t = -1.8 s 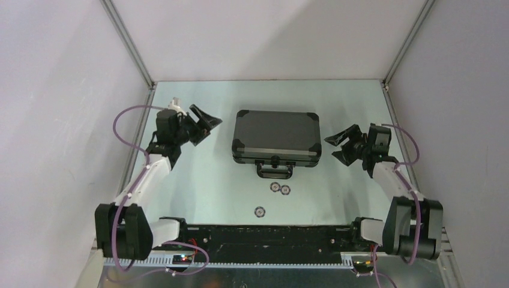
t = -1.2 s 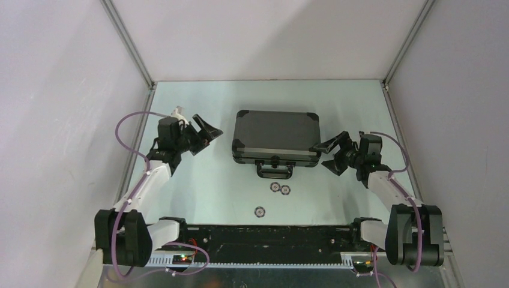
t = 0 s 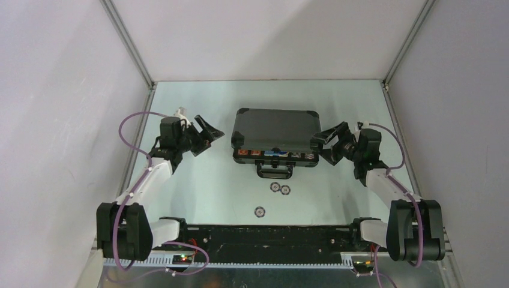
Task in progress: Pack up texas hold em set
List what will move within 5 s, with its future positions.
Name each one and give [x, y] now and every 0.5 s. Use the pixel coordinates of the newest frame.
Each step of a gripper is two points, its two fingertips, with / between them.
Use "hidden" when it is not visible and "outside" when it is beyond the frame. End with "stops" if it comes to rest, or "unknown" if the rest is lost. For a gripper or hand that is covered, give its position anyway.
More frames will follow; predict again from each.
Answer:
black poker case: [276, 139] [276, 136] [277, 123] [278, 118] stops
robot's left gripper: [211, 144]/[223, 134] [211, 144]/[223, 134] [211, 144]/[223, 133] [211, 144]/[223, 135] [201, 143]/[216, 136] [189, 146]/[207, 140] stops
robot's right gripper: [312, 134]/[317, 149] [315, 109]/[320, 124] [317, 88]/[321, 103] [331, 80]/[335, 93] [340, 107]/[352, 118] [347, 153]/[367, 161] [342, 140]/[363, 144] stops

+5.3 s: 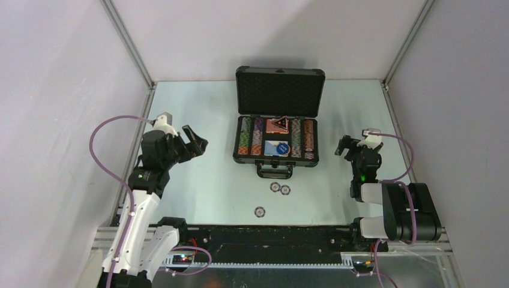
robot's left gripper: [188, 147]/[206, 141] [189, 148]/[206, 142] [192, 150]/[209, 144] [180, 151]/[199, 141] [174, 155]/[192, 142] [207, 160]/[227, 154] [213, 166]/[233, 163] [215, 166]/[234, 162] [216, 167]/[234, 163] [217, 167]/[236, 164] [220, 167]/[238, 164]
robot's right gripper: [342, 139]/[363, 143] [342, 139]/[363, 143] [342, 139]/[363, 143] [347, 126]/[368, 135] [334, 148]/[352, 158] [297, 172]/[316, 173] [279, 190]/[295, 187] [281, 193]/[294, 191] [279, 190]/[290, 188] stops

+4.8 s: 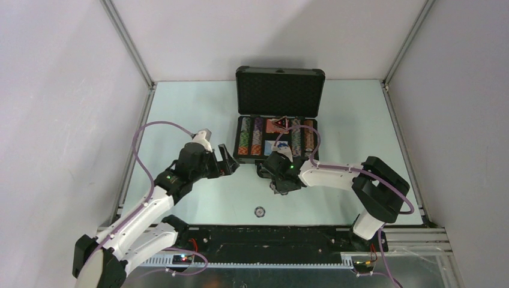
purple and white poker chip: [284, 190] [284, 190] [284, 189] [284, 180] [280, 158] [274, 144] [270, 146] [270, 147] hidden hidden hidden
robot's right gripper: [279, 190]/[290, 188] [280, 190]/[288, 188] [283, 190]/[291, 189] [282, 183]/[291, 181] [279, 154]/[288, 153] [269, 143]/[278, 141] [266, 146]/[274, 144] [261, 149]/[276, 144] [263, 150]/[278, 145] [271, 183]/[288, 179] [267, 188]/[282, 185]

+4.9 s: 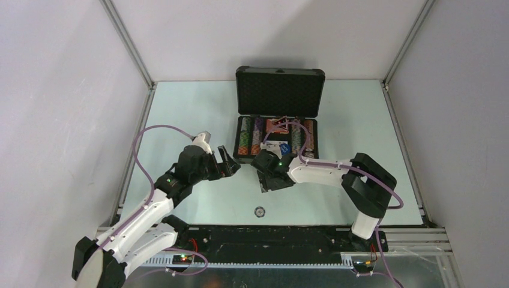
purple and white poker chip: hidden [274, 185] [274, 185] [271, 186] [249, 188] [234, 189] [234, 189] hidden hidden [234, 189] [235, 189]
robot's left gripper: [222, 169]/[239, 165] [222, 169]/[239, 165] [222, 169]/[239, 165] [222, 169]/[239, 165] [222, 169]/[239, 165] [219, 168]/[237, 164] [186, 162]/[203, 152] [180, 163]/[198, 153] stops
robot's right gripper: [267, 188]/[282, 185] [269, 186]/[280, 184] [270, 185]/[278, 183] [271, 185]/[279, 183] [271, 180]/[279, 178] [262, 180]/[272, 178] [230, 187]/[243, 181] [230, 195]/[243, 188] [230, 194]/[241, 188] [230, 192]/[239, 188] [232, 188]/[241, 184]

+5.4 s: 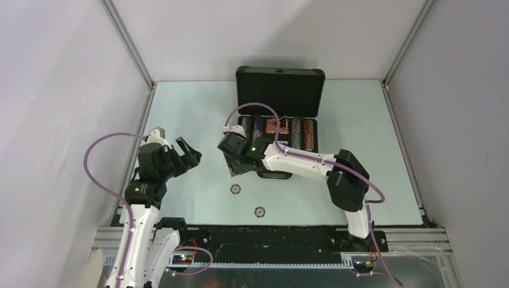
purple and white poker chip: [235, 189] [235, 189] [235, 189] [236, 189] [236, 189] [240, 185] [257, 160] [268, 146] stops
robot's right gripper: [234, 172]/[245, 168] [230, 192]/[243, 186] [228, 190]/[240, 185] [231, 190]/[241, 184] [231, 190]/[239, 185] [237, 188]/[245, 184] [249, 163]/[257, 159] [270, 141]/[279, 139] [268, 144]/[276, 141] [266, 143]/[275, 141] [265, 165]/[278, 160]

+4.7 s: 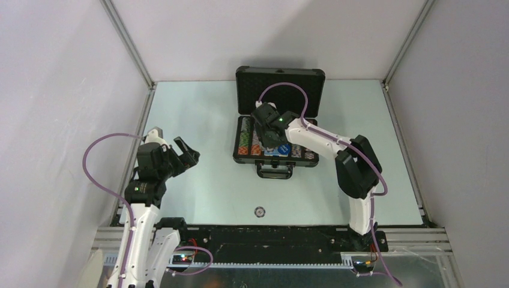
purple and white poker chip: [260, 212] [260, 212] [260, 212] hidden hidden [262, 205] [262, 205] [262, 205] [262, 205] [254, 199] [231, 179]
robot's right gripper: [265, 148]/[277, 144] [256, 189]/[270, 183] [253, 215]/[267, 208] [254, 214]/[265, 209] [255, 213]/[264, 209] [259, 199]/[267, 196] [258, 181]/[270, 176] [256, 206]/[270, 200] [258, 206]/[267, 202] [259, 203]/[267, 200] [261, 167]/[268, 165]

